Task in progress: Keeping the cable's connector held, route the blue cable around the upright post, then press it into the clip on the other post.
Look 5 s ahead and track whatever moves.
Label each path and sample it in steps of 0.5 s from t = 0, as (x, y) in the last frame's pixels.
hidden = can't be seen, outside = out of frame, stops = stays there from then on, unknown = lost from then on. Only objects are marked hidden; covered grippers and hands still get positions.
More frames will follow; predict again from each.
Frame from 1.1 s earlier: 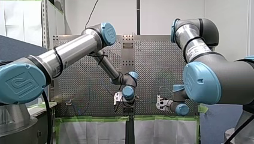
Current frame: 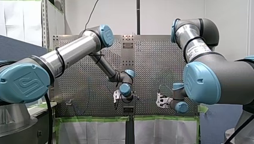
robot's left gripper: (132, 98) (133, 98) (134, 101) (133, 101) (130, 99) (131, 97) (131, 98) (132, 101) (134, 98) (137, 101) (136, 100)

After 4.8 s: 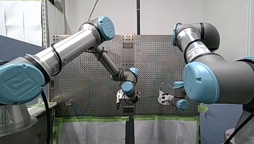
robot's left gripper: (136, 100) (136, 100) (136, 100) (139, 94) (139, 87) (133, 83) (125, 78) (120, 73) (118, 70) stops

